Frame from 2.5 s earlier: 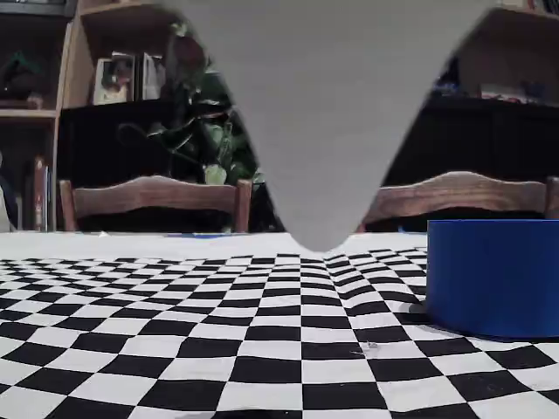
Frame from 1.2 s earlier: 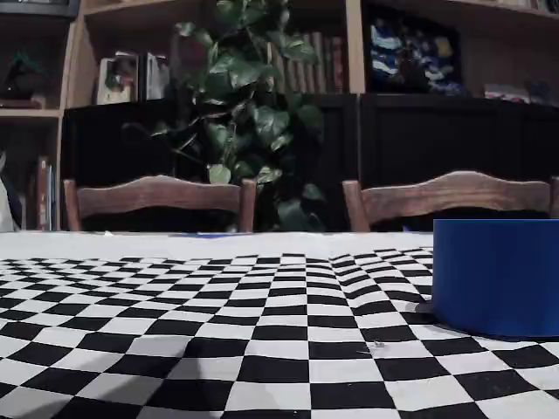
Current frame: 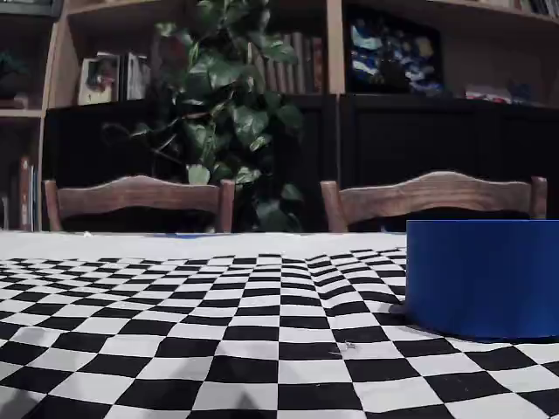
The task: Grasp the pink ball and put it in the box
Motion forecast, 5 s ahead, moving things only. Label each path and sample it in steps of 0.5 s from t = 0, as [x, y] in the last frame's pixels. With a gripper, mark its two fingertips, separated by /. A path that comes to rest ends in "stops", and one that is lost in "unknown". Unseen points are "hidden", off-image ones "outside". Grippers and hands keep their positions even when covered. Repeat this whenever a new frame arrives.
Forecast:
pink ball: hidden hidden hidden hidden hidden hidden [319, 275] [292, 275] [271, 276] stops

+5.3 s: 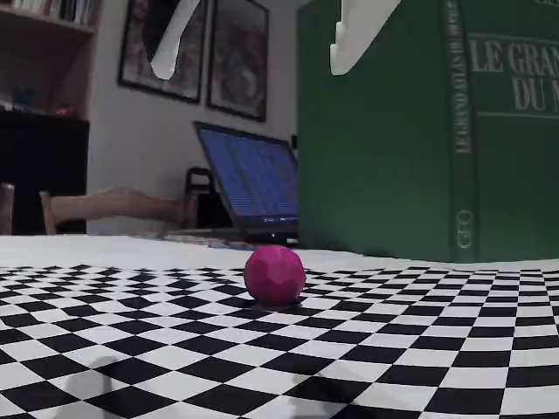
robot gripper: [162, 75]/[337, 72] [170, 109]/[336, 107] [178, 143]/[335, 142] [185, 170]/[333, 169] [191, 195]/[332, 194] [197, 220]/[330, 219] [202, 230]/[329, 229] [206, 236]/[327, 235] [210, 242]/[325, 241] [212, 255]/[325, 254] [212, 268]/[326, 267]

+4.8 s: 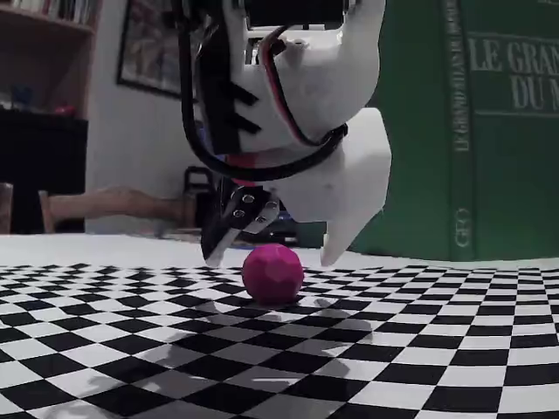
pink ball: [273, 274] [273, 274] [274, 274] [275, 274] [277, 273] [277, 273] [274, 274] [272, 274] [276, 274] [285, 273] [293, 272]
robot gripper: [212, 264]/[326, 264] [213, 273]/[325, 272] [214, 278]/[325, 278] [215, 279]/[325, 278] [216, 280]/[325, 279] [217, 282]/[325, 281] [217, 285]/[325, 284] [217, 289]/[325, 288] [226, 291]/[325, 289] [242, 293]/[325, 290] [257, 295]/[326, 291]

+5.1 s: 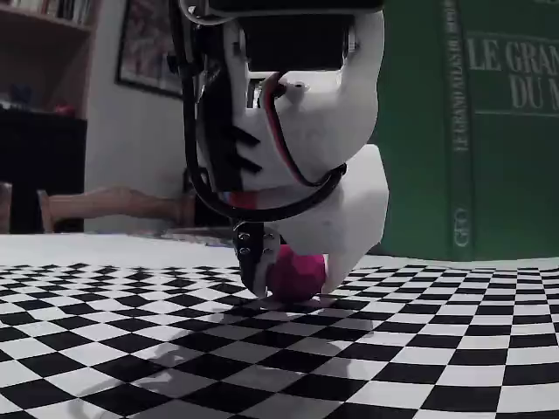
pink ball: [295, 272] [294, 229] [294, 185] [293, 148] [293, 120] [293, 102] [293, 99] [293, 96] [293, 97] [293, 101] [293, 106]
robot gripper: [260, 295]/[326, 291] [259, 254]/[326, 250] [257, 213]/[327, 210] [256, 178]/[327, 175] [255, 151]/[326, 148] [254, 134]/[326, 130] [253, 131]/[326, 127] [253, 129]/[327, 124] [253, 130]/[327, 125] [253, 135]/[328, 130] [253, 140]/[329, 135]

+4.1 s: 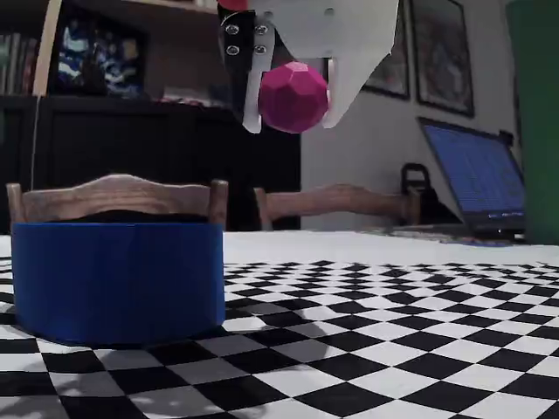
pink ball: [293, 97] [293, 102] [293, 107] [293, 112] [293, 122] [293, 132] [293, 141] [293, 145] [293, 149] stops
robot gripper: [253, 131]/[328, 126] [253, 136]/[328, 131] [253, 141]/[329, 136] [252, 146]/[329, 141] [252, 157]/[330, 152] [251, 167]/[331, 164] [250, 178]/[332, 175] [250, 182]/[332, 178] [250, 185]/[333, 182] stops

